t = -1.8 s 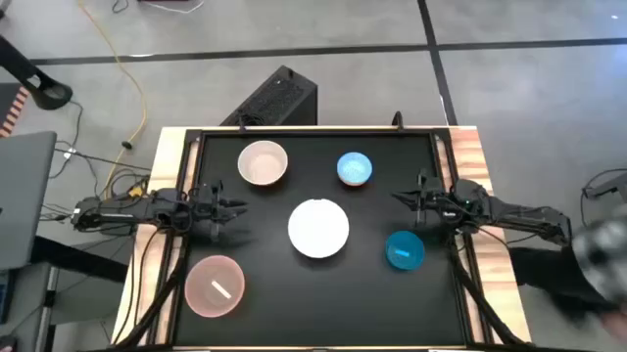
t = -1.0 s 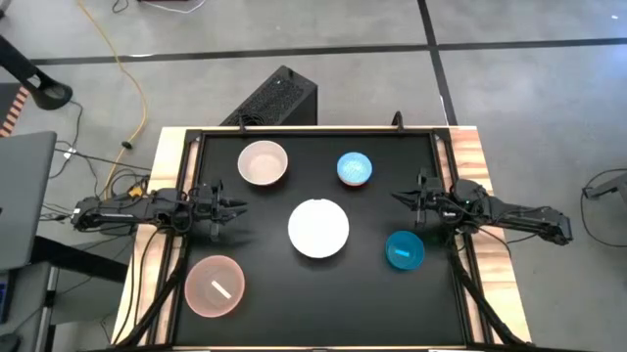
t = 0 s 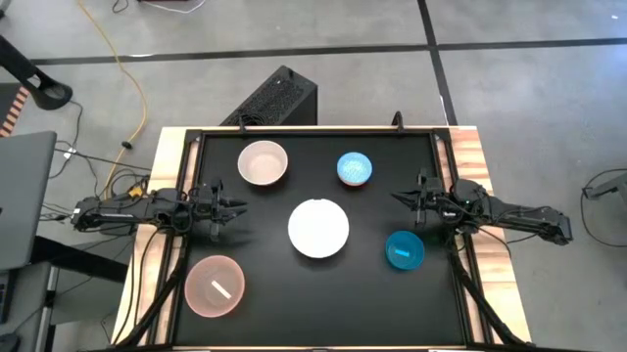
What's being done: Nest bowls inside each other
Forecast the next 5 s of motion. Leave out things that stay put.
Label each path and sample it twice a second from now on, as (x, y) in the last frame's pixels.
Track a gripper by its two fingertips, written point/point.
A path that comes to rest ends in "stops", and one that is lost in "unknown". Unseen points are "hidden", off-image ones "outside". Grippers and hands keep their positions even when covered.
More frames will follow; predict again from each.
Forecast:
translucent pink bowl: (215, 286) (215, 286) (215, 286) (215, 286) (215, 286) (215, 286) (218, 287) (227, 291) (244, 283) (273, 257) (303, 231)
right gripper: (392, 193)/(391, 196) (395, 187)/(394, 190) (397, 181)/(396, 184) (367, 192)/(368, 197) (286, 243)/(288, 254) (248, 253)/(248, 265) (234, 254)/(232, 264) (235, 260)/(234, 266) (248, 254)/(247, 257) (279, 228)/(277, 231) (309, 203)/(307, 206)

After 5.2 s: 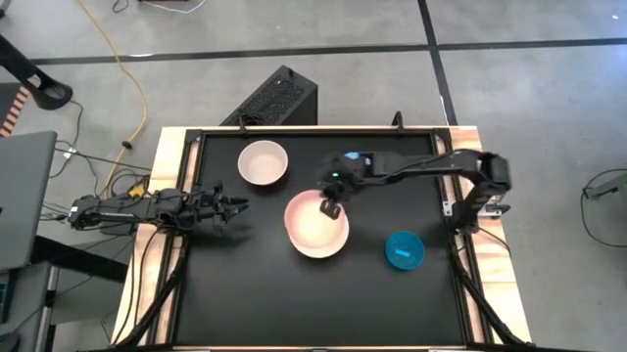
right gripper: (321, 193)/(319, 196) (322, 196)/(320, 198) (323, 198)/(321, 201) (324, 195)/(320, 201) (319, 194)/(314, 201) (308, 195)/(305, 203) (302, 194)/(299, 203) (285, 171)/(285, 181) (280, 153)/(275, 162) (280, 148)/(275, 155) (280, 147)/(276, 152)

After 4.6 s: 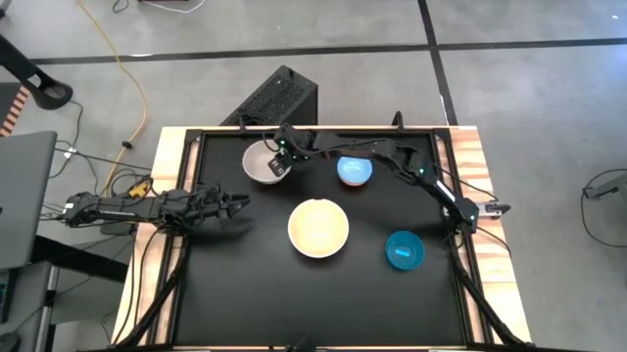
beige bowl: (266, 161) (266, 161) (271, 164) (283, 172) (295, 180) (308, 211) (314, 224) stops
right gripper: (280, 148)/(275, 154) (280, 146)/(277, 151) (283, 147)/(281, 150) (294, 149)/(292, 152) (305, 152)/(303, 155) (318, 182)/(316, 185) (329, 197)/(327, 200) (332, 199)/(328, 204) (327, 200)/(322, 208) (300, 213)/(297, 222) (288, 214)/(285, 222)

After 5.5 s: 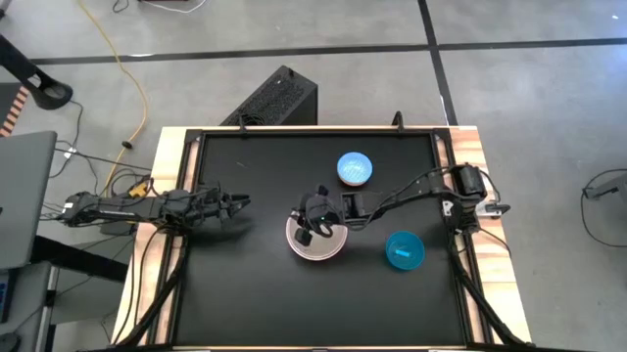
light blue patterned bowl: (355, 169) (355, 169) (355, 169) (355, 169) (355, 169) (355, 169) (355, 169) (355, 169) (355, 169) (355, 169) (340, 176)
right gripper: (292, 208)/(289, 216) (303, 207)/(299, 215) (324, 228)/(321, 236) (334, 232)/(332, 240) (337, 225)/(335, 233) (339, 225)/(337, 232) (343, 176)/(341, 185) (365, 155)/(360, 162) (370, 159)/(363, 166) (369, 162)/(366, 165) (353, 166)/(351, 169)

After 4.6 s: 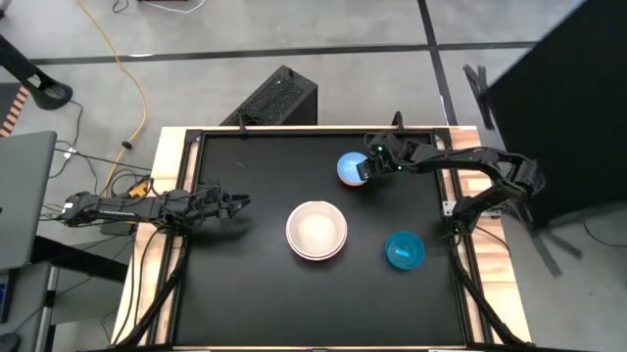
light blue patterned bowl: (355, 169) (337, 177) (319, 185) (309, 204) (306, 230) (310, 229) stops
right gripper: (368, 162)/(366, 165) (349, 167)/(347, 170) (330, 172)/(328, 175) (319, 188)/(317, 191) (315, 211)/(312, 214) (319, 211)/(317, 214) (320, 211)/(317, 216) (321, 209)/(316, 216) (320, 210)/(316, 218) (341, 220)/(340, 229) (385, 229)/(385, 238)

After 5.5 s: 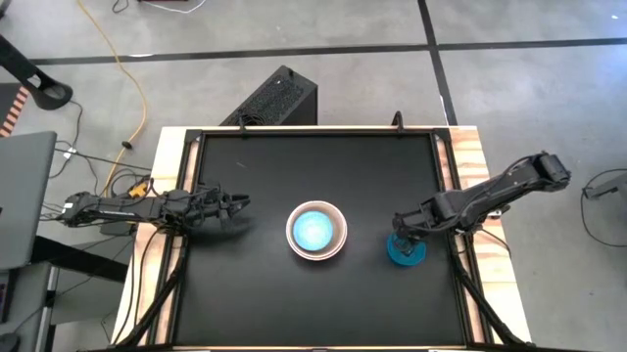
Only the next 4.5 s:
translucent teal bowl: (407, 247) (407, 247) (407, 247) (389, 246) (330, 242) (312, 230) (315, 227) stops
right gripper: (397, 229)/(398, 239) (399, 231)/(399, 235) (399, 231)/(399, 235) (388, 227)/(387, 231) (332, 222)/(330, 226) (314, 208)/(312, 212) (318, 206)/(316, 210) (322, 206)/(319, 211) stops

